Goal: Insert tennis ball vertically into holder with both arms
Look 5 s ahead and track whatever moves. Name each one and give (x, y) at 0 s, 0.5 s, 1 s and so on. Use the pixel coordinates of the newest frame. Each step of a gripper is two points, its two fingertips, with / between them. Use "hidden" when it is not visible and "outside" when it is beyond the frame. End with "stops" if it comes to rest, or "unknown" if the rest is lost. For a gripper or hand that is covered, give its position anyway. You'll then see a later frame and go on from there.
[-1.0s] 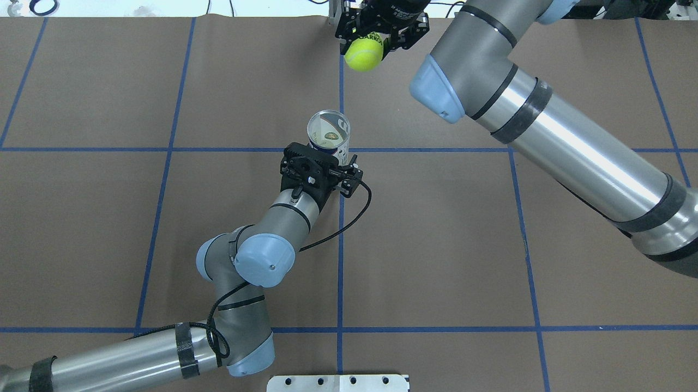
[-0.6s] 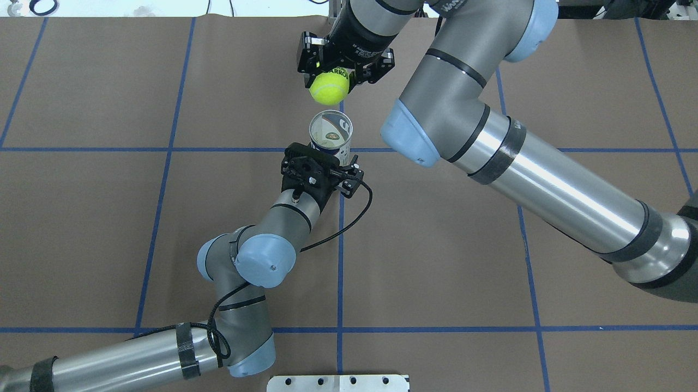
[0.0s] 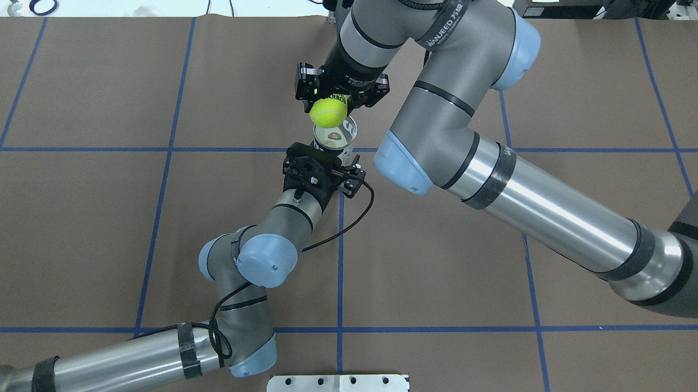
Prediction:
yellow tennis ball: (328, 112) (343, 123) (337, 132) (337, 133) (335, 141) (334, 148) stops
robot's left gripper: (317, 144)/(355, 158) (317, 143)/(355, 158) (316, 144)/(355, 158) (315, 144)/(354, 158) (316, 144)/(354, 159) (316, 144)/(355, 158) (319, 145)/(357, 160) (315, 149)/(353, 164) (299, 159)/(338, 177) (266, 194)/(303, 216) (206, 176)/(245, 196)
robot's right gripper: (309, 110)/(343, 113) (323, 121)/(358, 123) (317, 129)/(352, 131) (317, 130)/(352, 131) (311, 126)/(359, 129) (307, 122)/(356, 125) (310, 107)/(360, 111) (325, 71)/(375, 79) (343, 28)/(395, 42) outside/(441, 9) outside/(550, 1)

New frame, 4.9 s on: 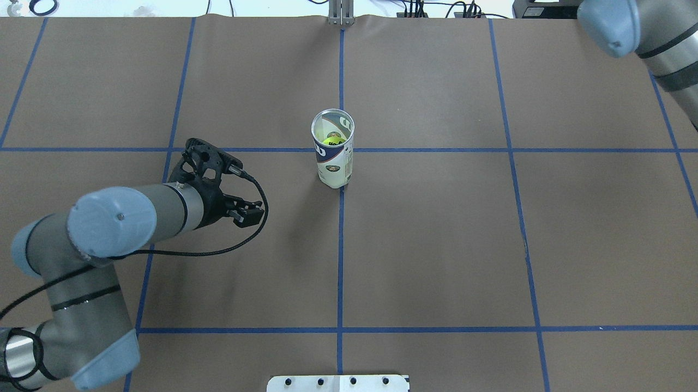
robot's left gripper: (220, 184)/(257, 205) (132, 134)/(174, 146) (15, 87)/(59, 103) outside outside outside outside outside stops
robot's right gripper: outside (585, 32)/(626, 24) (650, 86)/(687, 72) (673, 110)/outside outside outside outside outside outside outside outside

